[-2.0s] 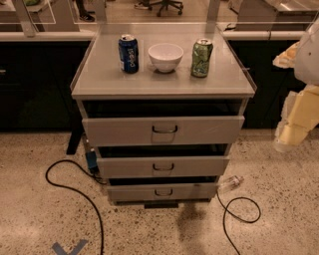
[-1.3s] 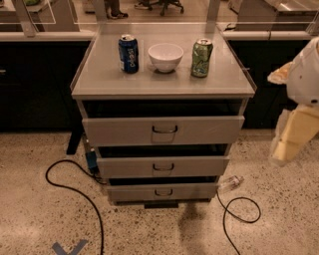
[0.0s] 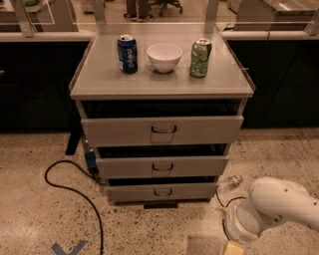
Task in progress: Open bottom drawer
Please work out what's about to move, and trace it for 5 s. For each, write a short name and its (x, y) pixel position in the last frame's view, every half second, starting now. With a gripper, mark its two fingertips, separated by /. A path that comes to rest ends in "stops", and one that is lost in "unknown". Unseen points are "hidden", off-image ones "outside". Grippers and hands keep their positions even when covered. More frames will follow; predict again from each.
white gripper with yellow fingers: (220, 209)/(225, 253) (215, 216)/(223, 253) (212, 210)/(217, 253) (209, 201)/(212, 251) (208, 189)/(212, 238) (204, 195)/(208, 242) (198, 199)/(200, 242) (196, 200)/(194, 238) (196, 200)/(195, 237) (196, 194)/(192, 230) (196, 192)/(190, 228)

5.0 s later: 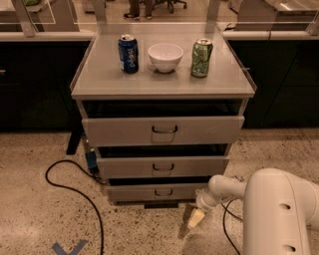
white gripper with yellow fingers: (196, 192)/(190, 228) (198, 187)/(192, 222) (198, 186)/(193, 221) (195, 187)/(190, 224) (190, 189)/(186, 228) (192, 185)/(187, 223) (195, 178)/(188, 212) (193, 179)/(185, 212) (193, 179)/(185, 210) (192, 179)/(185, 203) (190, 181)/(186, 194)

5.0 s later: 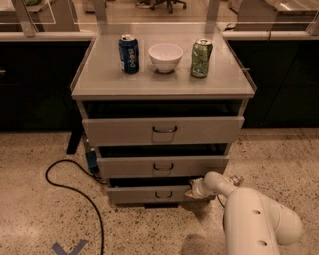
white gripper with yellow fingers: (190, 181)/(186, 194) (190, 182)/(185, 194) (189, 182)/(185, 195) (190, 185)/(187, 195) (191, 186)/(189, 196) (191, 187)/(189, 196) (190, 187)/(189, 194) (190, 186)/(189, 195) (191, 187)/(189, 195) stops

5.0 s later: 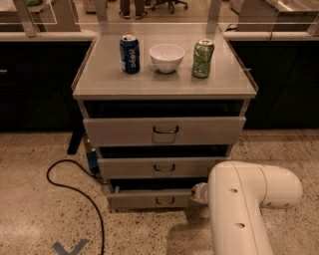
white gripper with yellow fingers: (192, 189)/(191, 198) (195, 190)/(194, 200) (199, 189)/(198, 199) (200, 188)/(198, 201) (200, 185)/(197, 206) (202, 182)/(197, 216) (203, 180)/(197, 224) (202, 180)/(197, 218) (201, 179)/(194, 211) (199, 183)/(194, 205) (196, 187)/(193, 199)

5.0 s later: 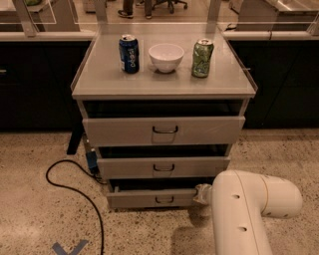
gray drawer with dark handle: (163, 195) (163, 196) (163, 196) (163, 199) (164, 202) stops
white gripper with yellow fingers: (196, 187)/(193, 199) (196, 188)/(194, 200) (196, 188)/(194, 201) (197, 193)/(195, 205) (199, 198)/(196, 210) (199, 202)/(197, 213) (199, 202)/(197, 213) (201, 198)/(197, 214) (205, 188)/(196, 227) (205, 186)/(197, 226) (206, 186)/(196, 225)

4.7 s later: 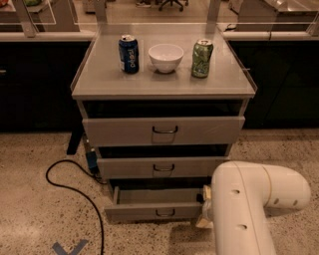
white gripper with yellow fingers: (205, 186)/(197, 226) (207, 186)/(196, 224) (208, 186)/(195, 223) (207, 188)/(193, 225) (203, 193)/(187, 231) (202, 195)/(185, 233) (200, 197)/(182, 233) (200, 198)/(183, 228) (199, 198)/(186, 219) (199, 198)/(189, 212) (199, 199)/(189, 212)

